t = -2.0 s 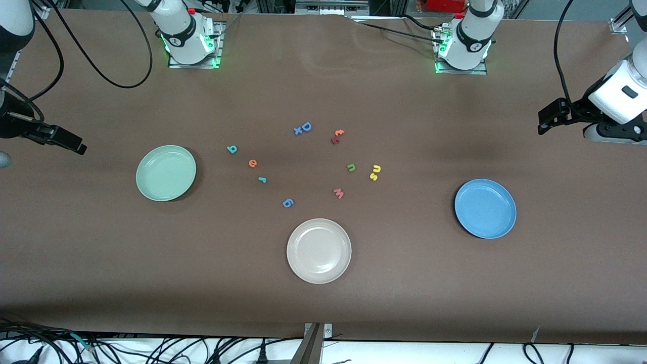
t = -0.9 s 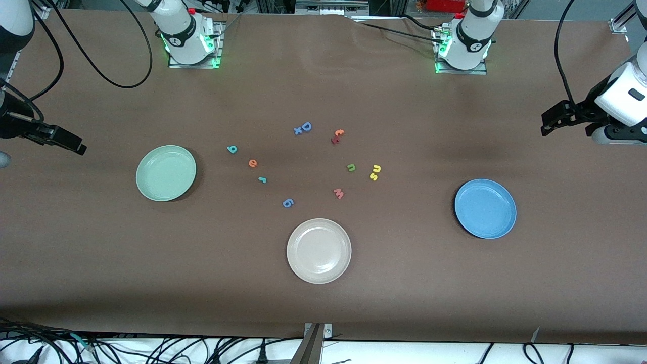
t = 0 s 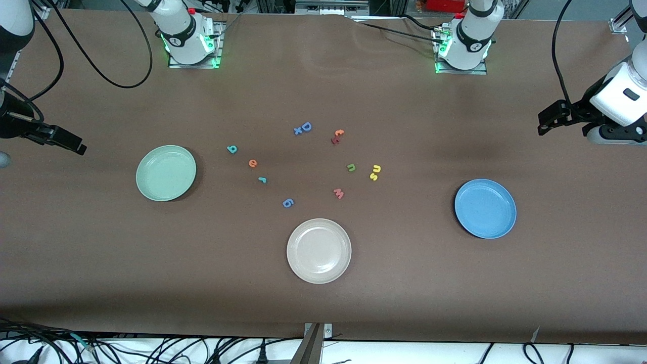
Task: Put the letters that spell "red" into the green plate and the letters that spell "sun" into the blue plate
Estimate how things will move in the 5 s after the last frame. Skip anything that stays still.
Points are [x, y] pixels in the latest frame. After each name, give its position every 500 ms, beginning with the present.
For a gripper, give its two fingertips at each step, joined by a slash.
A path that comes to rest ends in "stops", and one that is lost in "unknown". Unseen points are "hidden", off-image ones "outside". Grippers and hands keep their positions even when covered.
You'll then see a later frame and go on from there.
robot's right gripper: [47, 142]/[83, 151] [48, 141]/[83, 150] [49, 141]/[84, 151] [51, 142]/[86, 151] [52, 143]/[88, 152] [52, 143]/[88, 152] [52, 143]/[88, 152] [52, 143]/[88, 152] [52, 143]/[88, 152] [54, 143]/[89, 152] [124, 156]/[156, 169]

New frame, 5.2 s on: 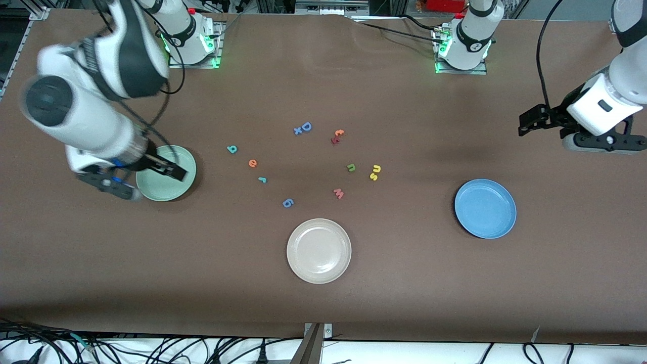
robot's left gripper: [519, 132]/[558, 135] [471, 143]/[507, 150] [427, 174]/[458, 182] [391, 183]/[418, 193] [373, 179]/[400, 189] [368, 179]/[393, 188] [362, 172]/[387, 181] [364, 171]/[388, 179] [363, 169]/[379, 174] [365, 172]/[379, 176] [366, 173]/[378, 176]
robot's right gripper: [154, 165]/[185, 178] [204, 171]/[233, 181] [215, 169]/[240, 178] [220, 152]/[243, 162] [220, 149]/[243, 159] [220, 148]/[242, 157] [221, 148]/[241, 157] [226, 152]/[238, 157] stops

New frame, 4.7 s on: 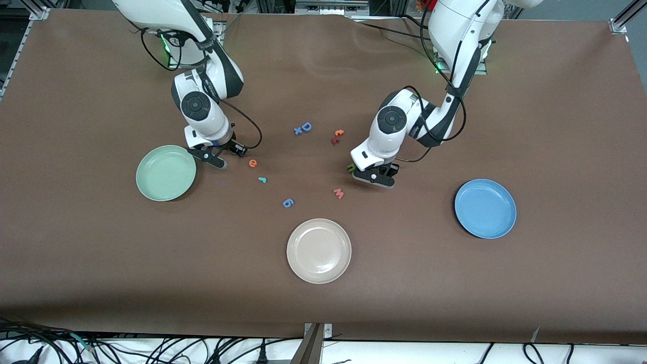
robot's left gripper: [365, 172]/[379, 176] [366, 174]/[377, 177] [368, 175]/[375, 177] [372, 178]/[380, 180] [398, 187]/[406, 189] [438, 194]/[446, 197] [480, 200]/[488, 204] [490, 202]/[498, 206] [489, 203]/[497, 207] [477, 199]/[501, 212] [442, 193]/[468, 205]
robot's right gripper: [228, 149]/[240, 155] [227, 147]/[240, 153] [229, 148]/[238, 153] [227, 149]/[236, 153] [183, 143]/[193, 147] [146, 153]/[157, 156] [139, 162]/[149, 165] [138, 160]/[161, 168] [196, 164]/[218, 177] [232, 171]/[251, 185] [244, 165]/[263, 179]

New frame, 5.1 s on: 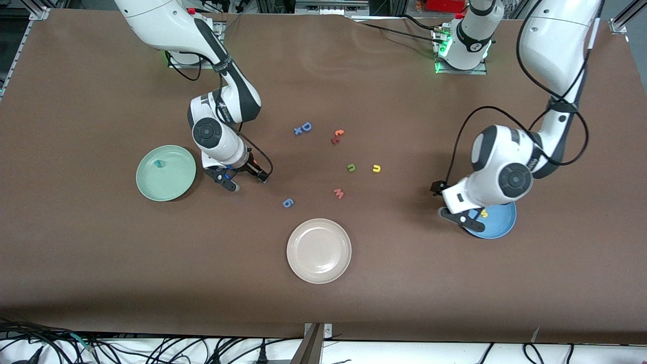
robot's left gripper: [436, 193]/[462, 204] [398, 178]/[423, 188] [375, 165]/[401, 172] [365, 164]/[390, 171] [364, 160]/[388, 168] [366, 162]/[387, 169] [370, 166]/[381, 169] [372, 167]/[379, 169] [379, 174]/[386, 176] [407, 187]/[414, 189] [445, 197]/[453, 201]
robot's right gripper: [244, 164]/[263, 177] [246, 160]/[261, 171] [251, 163]/[257, 167] [231, 159]/[238, 163] [179, 155]/[186, 158] [166, 157]/[174, 160] [160, 156]/[178, 163] [191, 162]/[212, 175] [232, 175]/[251, 189] [249, 179]/[267, 192] [255, 176]/[273, 187]

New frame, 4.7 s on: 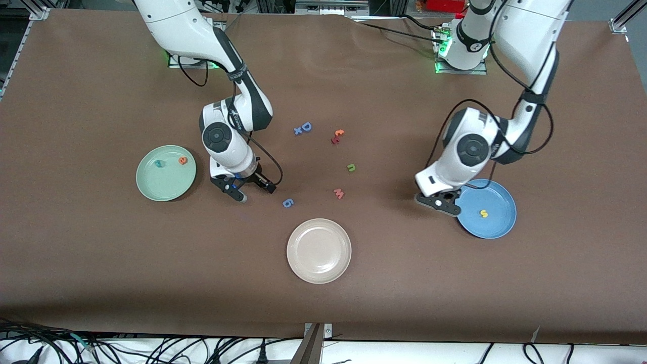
robot's left gripper: [425, 192]/[433, 195] [460, 202]/[468, 206] [477, 205]/[489, 212] [466, 200]/[491, 214] [414, 188]/[441, 194] [377, 175]/[403, 173] [364, 175]/[389, 171] [348, 172]/[373, 167] [342, 170]/[366, 164] [344, 168]/[363, 164] [347, 168]/[359, 165]
robot's right gripper: [252, 177]/[270, 190] [257, 177]/[272, 186] [260, 180]/[267, 185] [255, 180]/[262, 185] [217, 173]/[225, 178] [171, 172]/[179, 176] [158, 176]/[166, 179] [154, 174]/[174, 181] [118, 156]/[146, 166] [75, 144]/[107, 154] [47, 142]/[82, 152]

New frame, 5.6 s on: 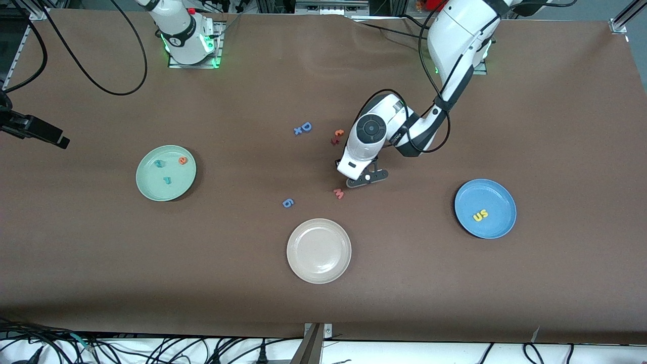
robot's left gripper: [348, 167]/[357, 165] [347, 169]/[356, 167] [347, 169]/[355, 167] [350, 169]/[353, 168] [365, 176]/[368, 176] [394, 186]/[397, 186] [434, 193]/[437, 194] [477, 199]/[479, 200] [482, 203]/[485, 204] [478, 205]/[498, 214] [483, 208]/[513, 218]
robot's right gripper: [28, 135]/[66, 145] [35, 137]/[72, 146] [38, 135]/[75, 144] [56, 136]/[94, 142] [67, 135]/[104, 142] [68, 135]/[106, 142] [69, 135]/[107, 142] [79, 137]/[114, 143] stops

